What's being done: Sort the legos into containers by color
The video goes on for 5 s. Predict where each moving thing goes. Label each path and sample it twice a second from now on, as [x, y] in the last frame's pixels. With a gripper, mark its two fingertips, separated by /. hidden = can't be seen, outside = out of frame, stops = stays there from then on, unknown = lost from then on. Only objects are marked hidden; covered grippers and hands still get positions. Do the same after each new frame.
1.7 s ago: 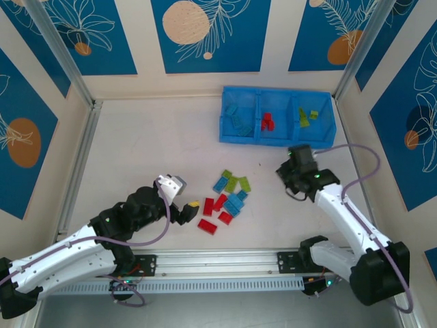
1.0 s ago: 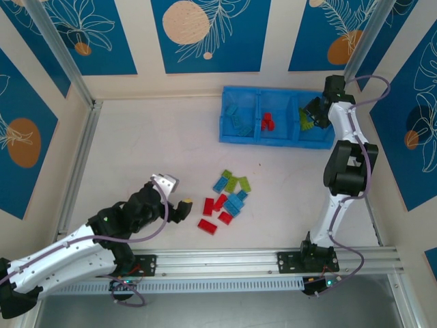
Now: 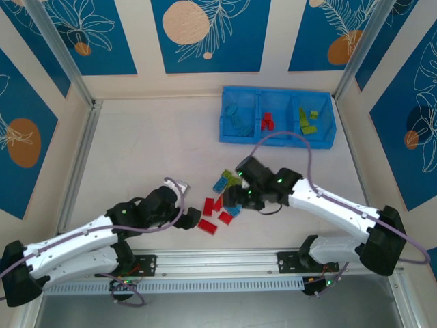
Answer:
long red lego brick: [207, 226] hidden hidden [245, 155] [273, 126] hidden [283, 135] stops
long blue lego brick: [221, 184] [221, 184] [221, 184] [221, 184] [221, 184] [221, 184] hidden [223, 182] [229, 160] hidden [238, 118]
robot's left gripper: [177, 202]/[198, 212] [143, 188]/[168, 196] [143, 192]/[168, 201] [152, 192]/[177, 202] [165, 195]/[189, 205] [199, 183]/[215, 189] [210, 184]/[223, 189] [212, 187]/[220, 191] [220, 175]/[225, 178] [237, 117]/[243, 120] [230, 114]/[241, 118]
robot's right gripper: [227, 202]/[242, 203] [201, 234]/[215, 221] [206, 228]/[211, 222] [256, 149]/[263, 149] [272, 119]/[284, 122] [267, 145]/[281, 147] [267, 186]/[281, 188] [268, 189]/[283, 192] [261, 194]/[274, 197] [269, 192]/[282, 197] [273, 193]/[287, 198]

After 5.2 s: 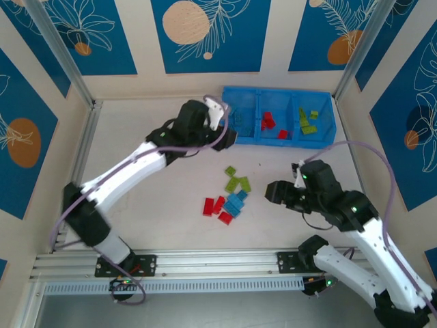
small green lego brick: [230, 171] hidden hidden hidden hidden [309, 125] hidden [308, 127] stops
robot's left gripper: [224, 129]/[235, 135] [191, 184]/[199, 211] [190, 191]/[195, 220] [189, 190]/[194, 219] [186, 185]/[193, 214] [184, 184]/[192, 212] [184, 175]/[202, 193] [196, 193]/[211, 193] [204, 203]/[218, 204] [203, 201]/[213, 202] [196, 206]/[209, 208]
robot's right gripper: [267, 191]/[282, 196] [230, 179]/[246, 175] [226, 174]/[235, 169] [235, 163]/[241, 162] [313, 128]/[318, 131] [309, 114]/[321, 125] [261, 150]/[275, 154] [243, 191]/[257, 193] [246, 195]/[261, 197] stops

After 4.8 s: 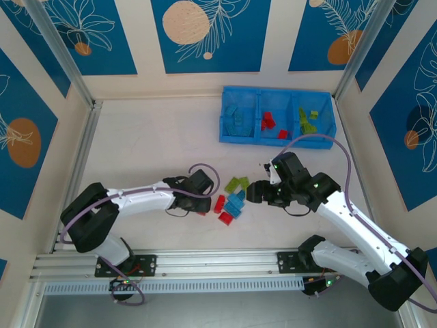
long red lego brick: [203, 206] [203, 206] hidden hidden hidden [269, 112] stops
red arched lego brick: [219, 204] [219, 204] [219, 204] [219, 204] [219, 204] [219, 204] [218, 203] [215, 202] [213, 199] [211, 197] [210, 195]
square red lego brick: [225, 218] [225, 218] [225, 218] [225, 218] [225, 218] [225, 218] [225, 218] [223, 216] [219, 211] [216, 208] [213, 206]
robot's left gripper: [194, 204]/[205, 205] [198, 206]/[203, 207] [239, 154]/[243, 156] [270, 124]/[274, 126] [267, 116]/[276, 120] [214, 142]/[224, 151] [173, 175]/[185, 196] [174, 178]/[186, 204] stops
robot's right gripper: [248, 196]/[264, 198] [249, 197]/[264, 200] [266, 187]/[282, 192] [280, 191]/[295, 198] [281, 194]/[296, 201] [258, 193]/[274, 197] [229, 212]/[246, 210] [225, 208]/[236, 208] [221, 203]/[233, 203] [223, 195]/[232, 196] [231, 200]/[237, 200]

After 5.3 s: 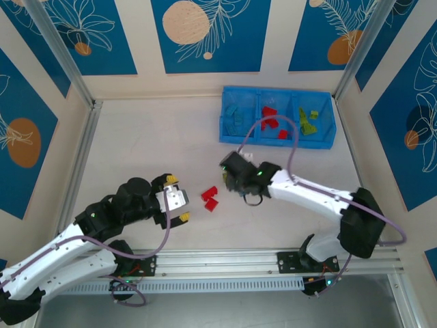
small blue lego brick: hidden hidden [301, 189] [301, 189] [300, 188] hidden hidden hidden [231, 111] stops
robot's right gripper: [233, 180]/[240, 180] [237, 117]/[244, 118] [246, 118]/[258, 120] [302, 181]/[315, 192] [294, 184]/[303, 191] [283, 166]/[290, 170] [231, 116]/[237, 117] [235, 113]/[249, 113] [241, 180]/[255, 176] [237, 190]/[249, 186] [229, 191]/[241, 186]

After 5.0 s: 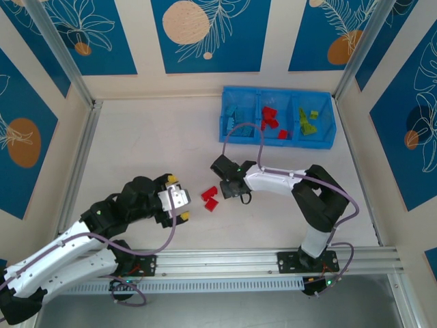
long blue lego brick: hidden hidden [232, 192] [232, 192] hidden hidden hidden hidden [238, 111] stops
long green lego brick: hidden hidden hidden [247, 184] [247, 184] [247, 184] [247, 184] [247, 184] hidden hidden [300, 146]
robot's left gripper: [177, 182]/[187, 210] [183, 187]/[191, 216] [206, 184]/[226, 192] [221, 192]/[240, 187] [224, 195]/[239, 191] [228, 195]/[235, 194] [235, 126]/[241, 125] [234, 113]/[248, 113] [221, 131]/[239, 142] [195, 172]/[206, 198] [192, 186]/[197, 218]
robot's right gripper: [229, 191]/[241, 186] [228, 188]/[243, 185] [261, 185]/[276, 188] [271, 189]/[288, 194] [274, 194]/[290, 200] [270, 198]/[287, 203] [266, 192]/[282, 197] [262, 193]/[279, 198] [245, 191]/[263, 190] [243, 185]/[251, 184] [256, 174]/[262, 174]

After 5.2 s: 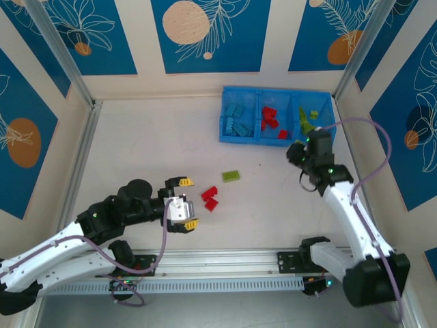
long green lego brick: [300, 146] hidden hidden [312, 135] [312, 135] [312, 135] [312, 135] hidden [312, 135] stops
long green lego brick: [231, 176] [231, 176] [231, 176] [231, 176] hidden hidden hidden hidden [319, 119] stops
robot's left gripper: [193, 185]/[197, 217] [191, 182]/[196, 214] [191, 181]/[196, 212] [191, 181]/[196, 212] [191, 181]/[197, 212] [192, 181]/[197, 212] [191, 182]/[197, 213] [191, 182]/[197, 212] [194, 168]/[212, 186] [207, 187]/[220, 195] [217, 187]/[220, 189]
robot's right gripper: [292, 150]/[297, 153] [306, 113]/[320, 123] [264, 140]/[281, 148] [222, 180]/[245, 176] [224, 177]/[237, 174] [282, 133]/[295, 139] [309, 104]/[326, 118] [293, 114]/[312, 130] [247, 181]/[269, 184] [253, 199]/[275, 201] [254, 198]/[276, 202]

